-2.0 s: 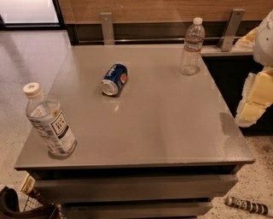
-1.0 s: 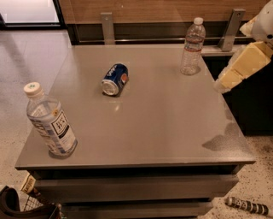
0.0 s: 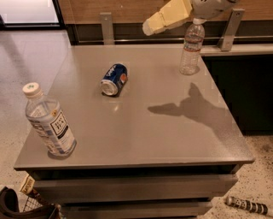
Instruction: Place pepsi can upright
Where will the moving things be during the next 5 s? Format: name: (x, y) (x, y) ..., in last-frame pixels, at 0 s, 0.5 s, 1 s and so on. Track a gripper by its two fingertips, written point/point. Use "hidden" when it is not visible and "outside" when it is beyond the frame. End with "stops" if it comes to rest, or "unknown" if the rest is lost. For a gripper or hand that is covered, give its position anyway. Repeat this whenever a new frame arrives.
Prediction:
robot gripper with yellow fingers: (145, 31)/(202, 4) (138, 33)/(195, 21) (127, 43)/(184, 39) (108, 51)/(170, 47) (98, 58)/(160, 55) (94, 64)/(155, 62) (94, 68)/(153, 67) (93, 70)/(151, 70) (92, 71)/(149, 73) (91, 73)/(147, 77) (91, 74)/(145, 81)

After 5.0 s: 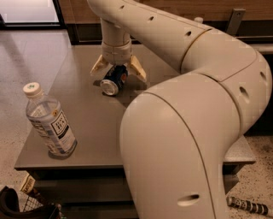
blue Pepsi can: (114, 80) (116, 80) (117, 80) (117, 79) (119, 78) (129, 66) (139, 56) (140, 46) (138, 36) (140, 36) (145, 42)
robot gripper with yellow fingers: (91, 74)/(145, 81) (101, 80)/(136, 85) (107, 81)/(131, 86) (107, 80)/(130, 85) (108, 79)/(131, 83) (118, 68)/(141, 71) (127, 58)/(150, 61) (128, 48)/(150, 48) (124, 36)/(142, 31) (126, 35)/(139, 30) (132, 42)/(143, 36)

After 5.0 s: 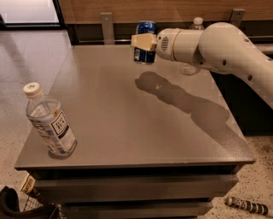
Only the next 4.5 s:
blue Pepsi can: (145, 42) (133, 48) (126, 48) (123, 54) (120, 60) (121, 62) (124, 64) (124, 69) (123, 71) (122, 73)
robot gripper with yellow fingers: (132, 42)/(143, 36) (120, 50)/(130, 41) (112, 53)/(124, 42) (110, 58)/(121, 47) (107, 64)/(119, 52) (108, 67)/(119, 54) (111, 69)/(122, 55) (111, 73)/(122, 60) (110, 75)/(121, 62) (109, 77)/(120, 64)

